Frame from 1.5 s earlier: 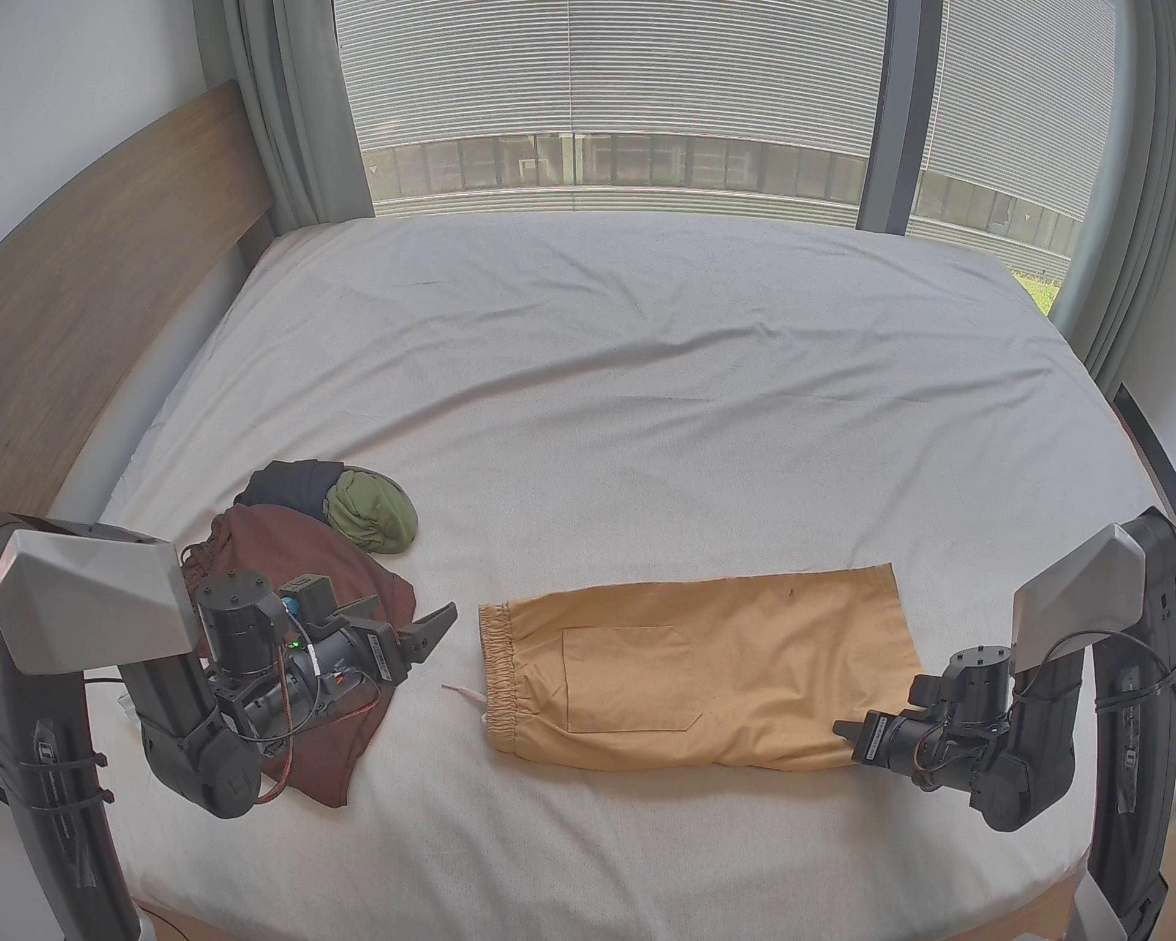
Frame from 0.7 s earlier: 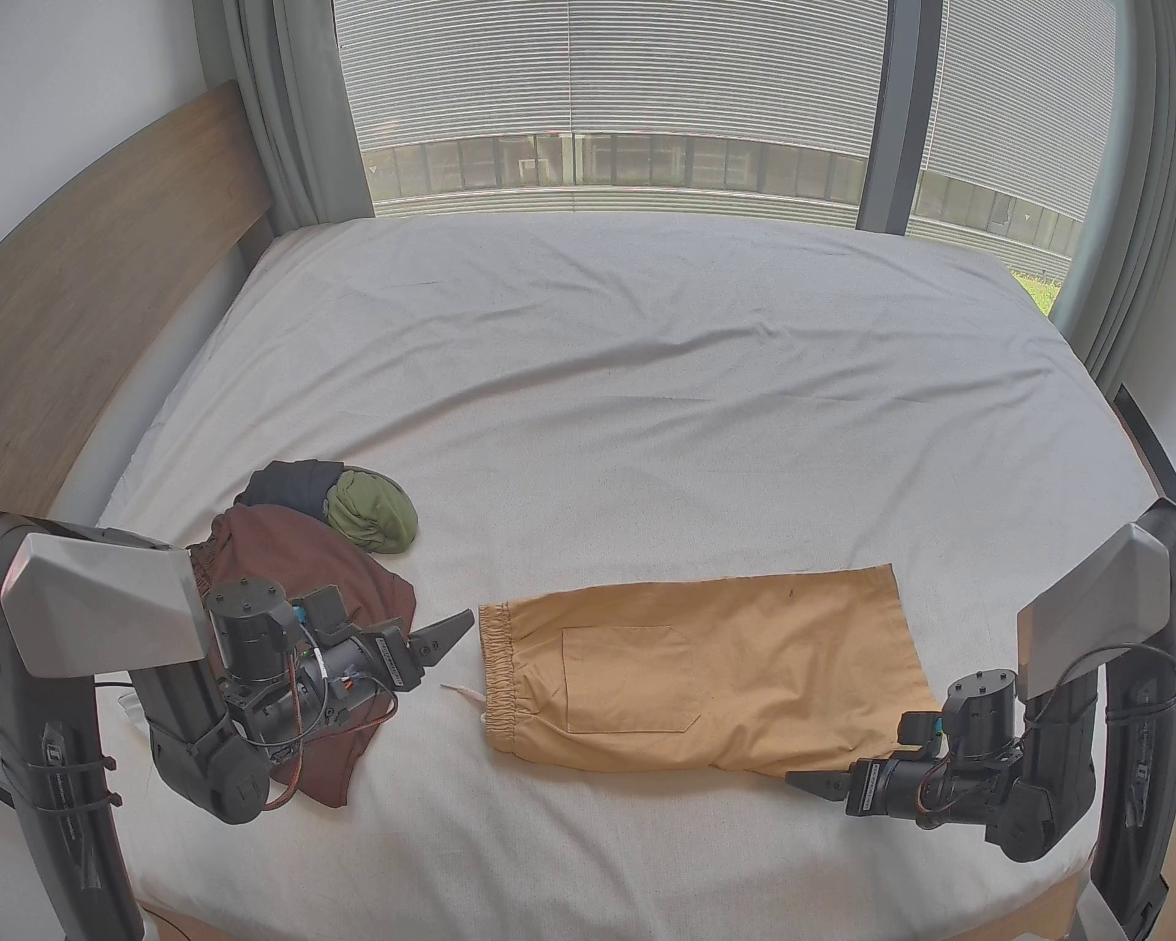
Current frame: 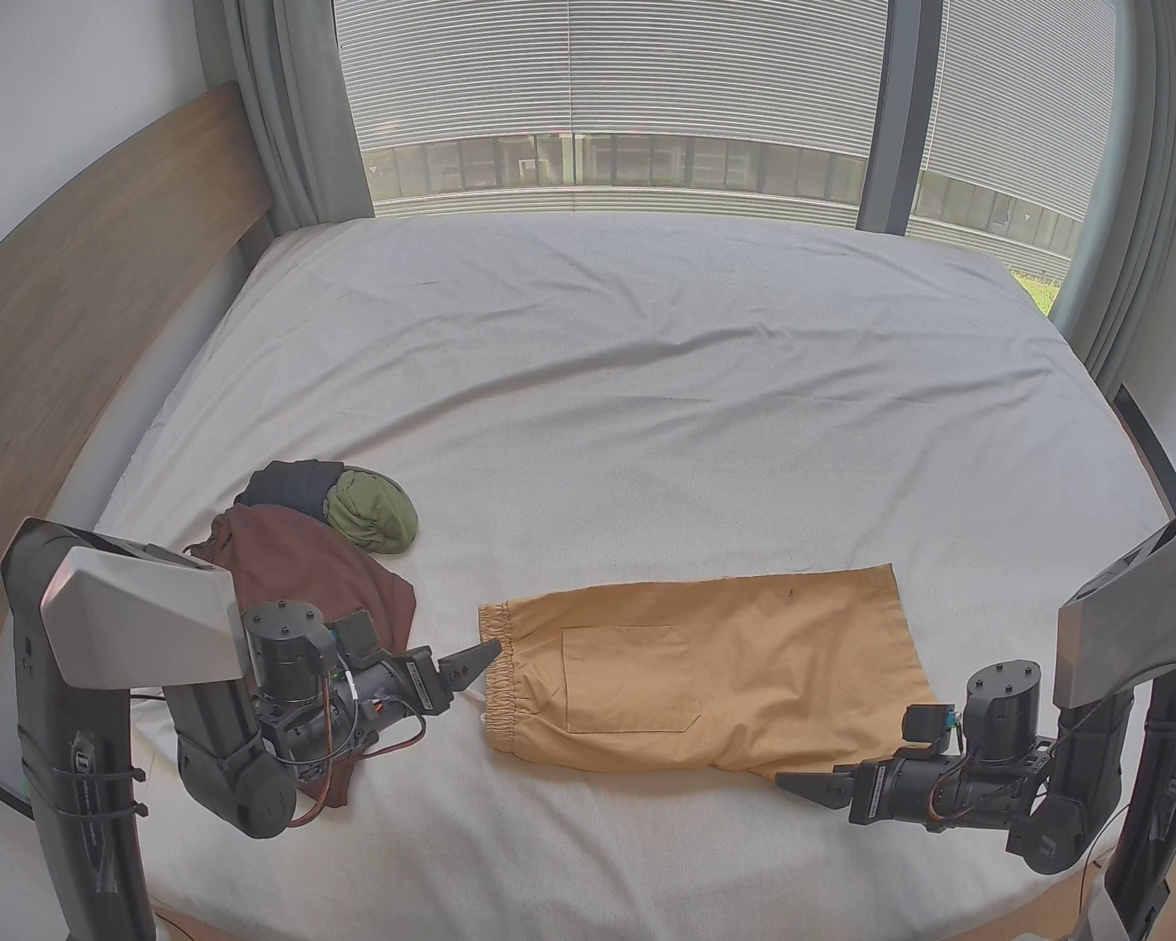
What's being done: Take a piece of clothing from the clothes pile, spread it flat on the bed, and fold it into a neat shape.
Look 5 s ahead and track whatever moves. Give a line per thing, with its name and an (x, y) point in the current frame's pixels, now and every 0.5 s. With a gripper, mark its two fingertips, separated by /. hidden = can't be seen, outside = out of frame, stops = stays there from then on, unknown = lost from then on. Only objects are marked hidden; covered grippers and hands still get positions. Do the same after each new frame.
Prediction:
tan shorts: (713, 675) (713, 675) (713, 675) (713, 675) (713, 675) (713, 675) (713, 675) (713, 675) (706, 675) (685, 679) (666, 686)
robot's left gripper: (428, 647)/(495, 643) (458, 674)/(514, 645) (476, 718)/(532, 689) (494, 723)/(551, 695) (506, 719)/(566, 696) (511, 711)/(570, 687) (508, 704)/(565, 677) (509, 713)/(560, 691) (519, 694)/(527, 691) (490, 693)/(498, 689) (475, 697)/(483, 693)
robot's right gripper: (780, 773)/(837, 765) (783, 761)/(839, 755) (781, 761)/(838, 756) (779, 756)/(836, 752) (781, 747)/(836, 743) (782, 742)/(838, 739) stops

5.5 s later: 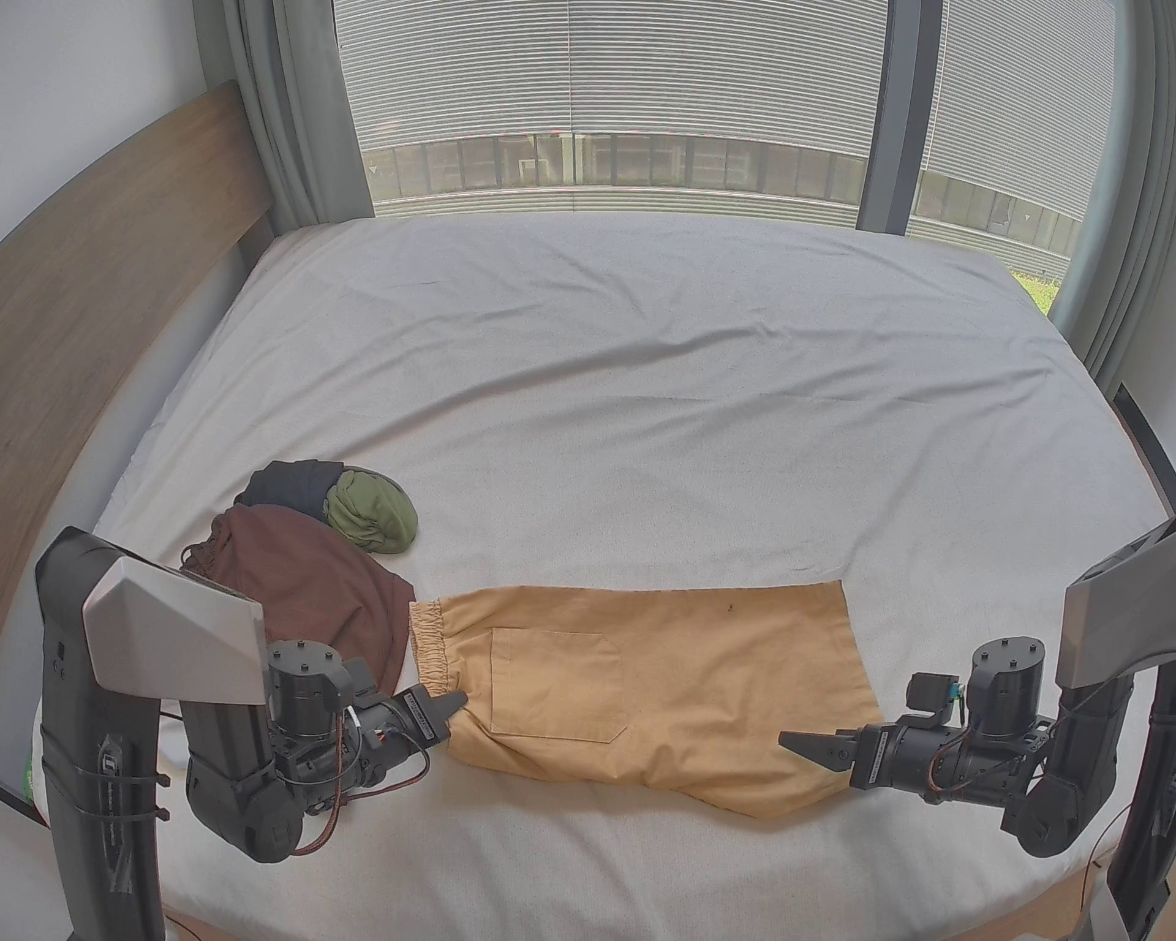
tan shorts: (652, 693) (623, 704) (622, 705) (643, 704) (664, 702) (683, 702) (697, 702) (712, 702) (722, 703) (725, 707) (727, 713)
robot's left gripper: (455, 698)/(463, 694) (414, 702)/(423, 700) (419, 681)/(428, 680) (505, 662)/(516, 662) (565, 658)/(576, 659) (611, 647)/(622, 648) (684, 656)/(696, 658) (734, 686)/(746, 688) (754, 695)/(766, 698) (766, 696)/(778, 698) (740, 661)/(829, 675)
robot's right gripper: (784, 731)/(839, 728) (784, 731)/(839, 728) (784, 730)/(839, 728) (793, 718)/(847, 717) (796, 711)/(850, 711) (799, 702)/(852, 704) (826, 662)/(876, 670) (836, 647)/(885, 658) (839, 642)/(888, 653) (843, 636)/(891, 648) (845, 632)/(893, 645)

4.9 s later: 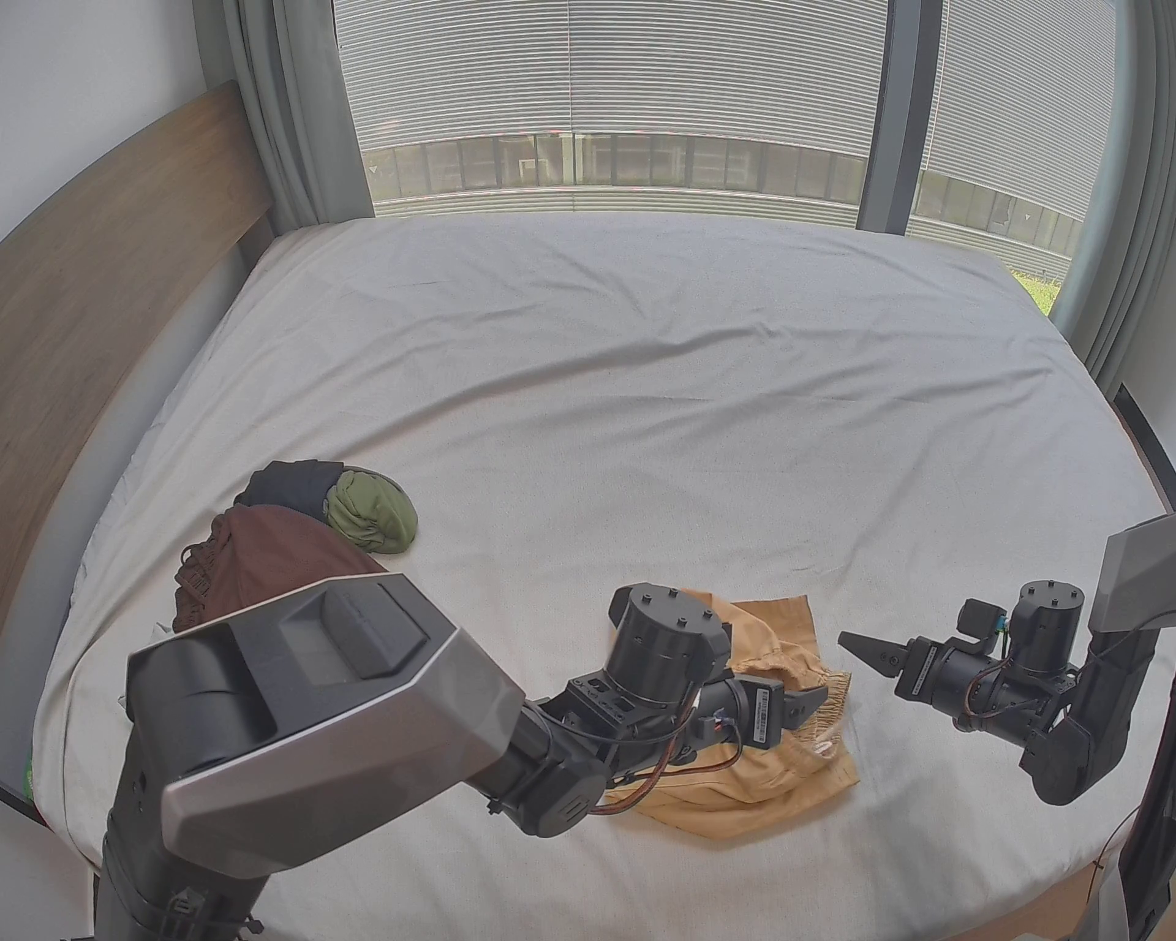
robot's left gripper: (743, 675)/(819, 688) (690, 620)/(784, 627) (536, 616)/(625, 614) (452, 609)/(526, 610) (457, 640)/(528, 642) (466, 654)/(537, 658) (471, 657)/(542, 663) stops
robot's right gripper: (845, 632)/(893, 645) (837, 641)/(885, 652) (819, 638)/(868, 648) (794, 635)/(843, 645) (803, 651)/(809, 652) (822, 652)/(826, 653) (808, 649)/(854, 656) (827, 702)/(882, 706) (806, 740)/(861, 743) (790, 760)/(846, 767) (765, 751)/(820, 763)

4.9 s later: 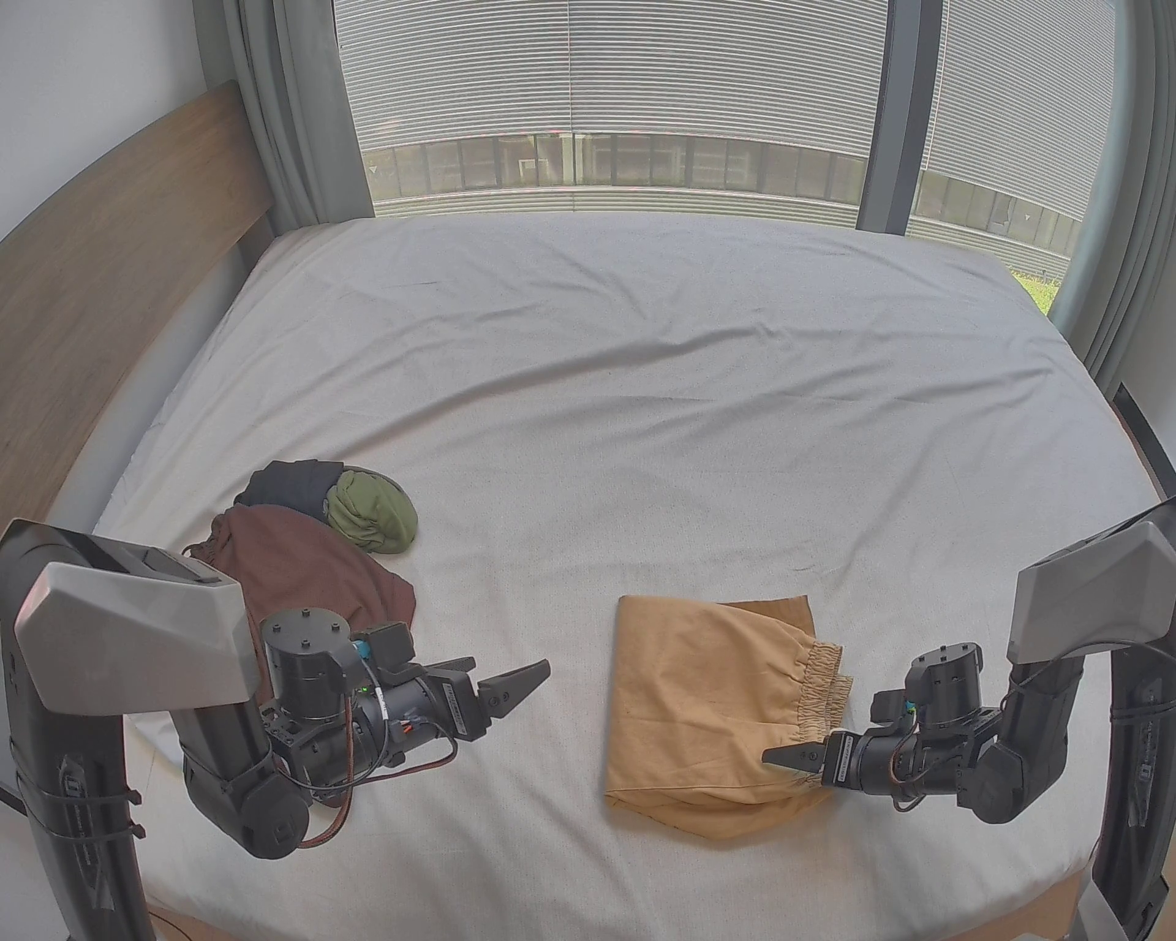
tan shorts: (728, 717) (726, 716) (724, 714) (717, 703) (707, 683) (696, 647) (681, 584) (670, 508) (662, 462) (649, 437) (617, 463)
robot's left gripper: (473, 659)/(544, 665) (473, 659)/(544, 665) (472, 658)/(543, 663) (469, 653)/(540, 659) (465, 649)/(537, 654) (464, 648)/(536, 654) (457, 642)/(528, 646) (454, 640)/(526, 644) stops
robot's right gripper: (767, 752)/(822, 764) (780, 756)/(805, 761) (786, 757)/(799, 760) (775, 735)/(786, 737) (759, 697)/(768, 697) (743, 620)/(752, 621) (732, 541)/(740, 546) (723, 444)/(731, 452) (705, 395)/(713, 404) (685, 380)/(694, 390) (650, 410)/(659, 418)

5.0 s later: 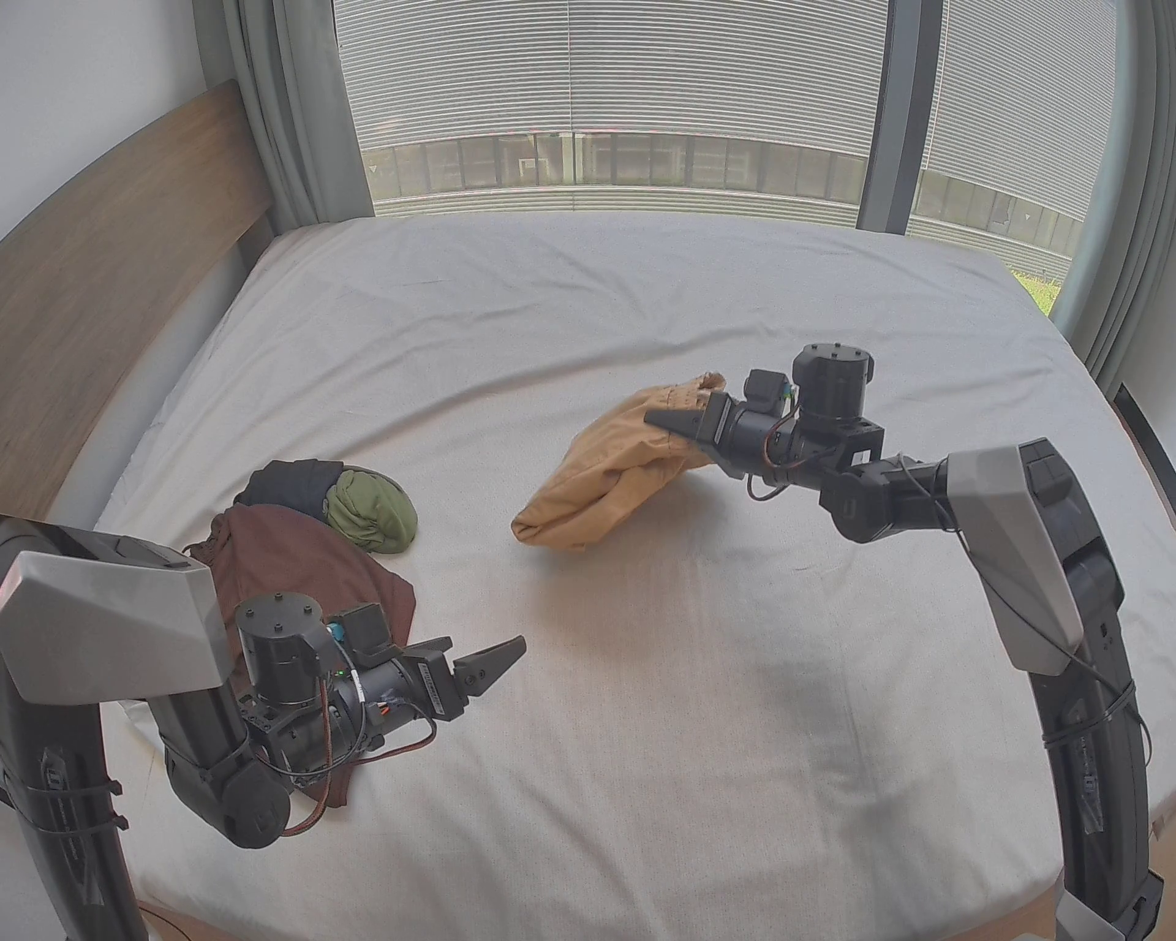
tan shorts: (617, 463) (621, 515) (641, 520) (645, 529) stops
robot's left gripper: (450, 639)/(520, 642) (447, 640)/(517, 643) (448, 642)/(518, 644) (448, 641)/(518, 643) (447, 637)/(518, 639) (447, 636)/(517, 638) (446, 632)/(516, 634) (418, 588)/(492, 602) (342, 601)/(417, 661) (249, 676)/(312, 777) (157, 780)/(216, 891)
robot's right gripper: (650, 410)/(659, 418) (676, 488)/(685, 494) (701, 520)/(711, 526) (722, 525)/(763, 549) (733, 460)/(774, 487) (677, 513)/(724, 533) (685, 538)/(732, 556) (742, 502)/(794, 514) (923, 562)/(962, 544) (1064, 620)/(1082, 572) (1131, 773)/(1142, 691)

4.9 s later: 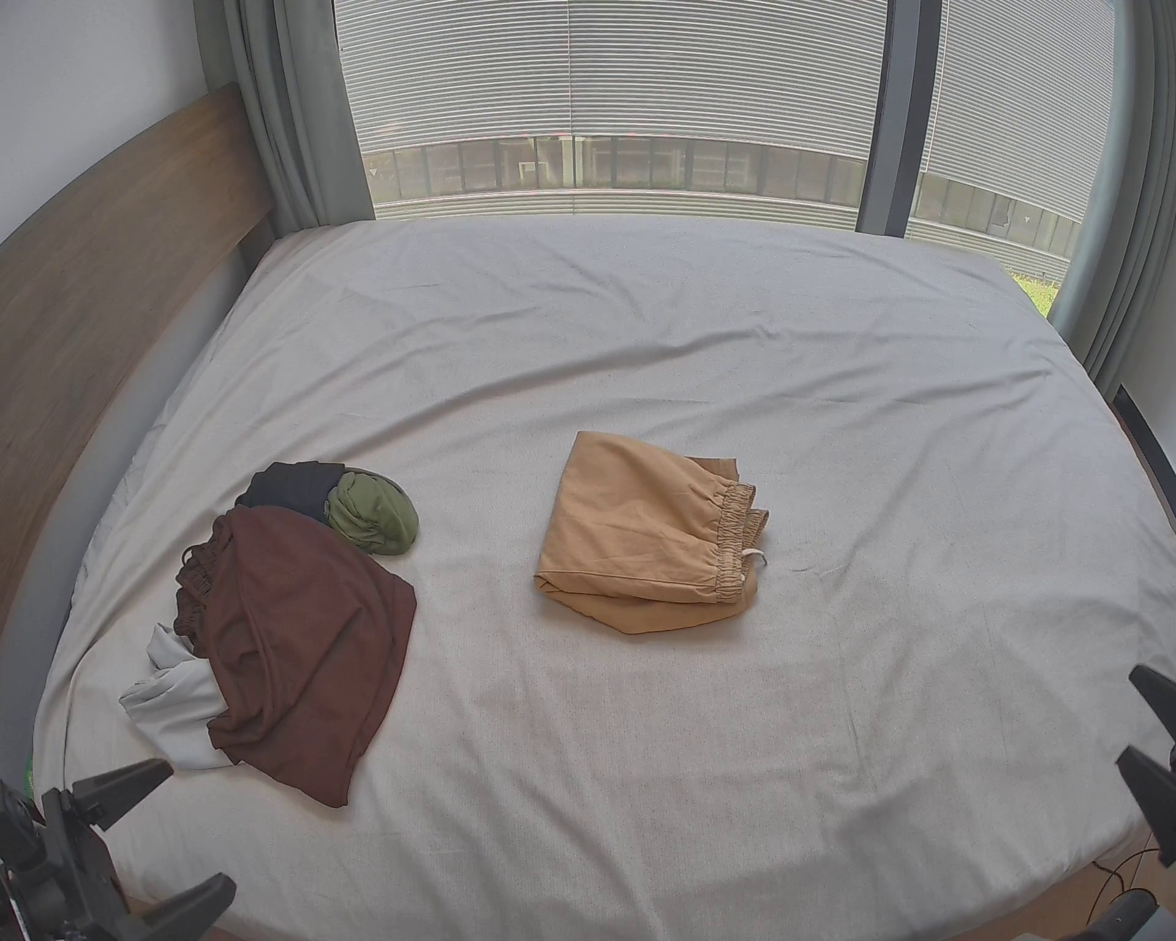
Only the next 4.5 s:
robot's left gripper: (166, 764)/(224, 876) (116, 792)/(179, 902) (100, 793)/(168, 886) (73, 787)/(157, 847) (53, 787)/(136, 834) stops
robot's right gripper: (1129, 741)/(1139, 664) (1160, 794)/outside (1120, 771)/(1171, 725) (1120, 775)/(1175, 733) (1121, 775)/outside (1117, 782)/(1161, 743) (1111, 783)/(1174, 743) (1108, 789)/(1163, 745) (1121, 770)/(1175, 734) (1118, 774)/outside

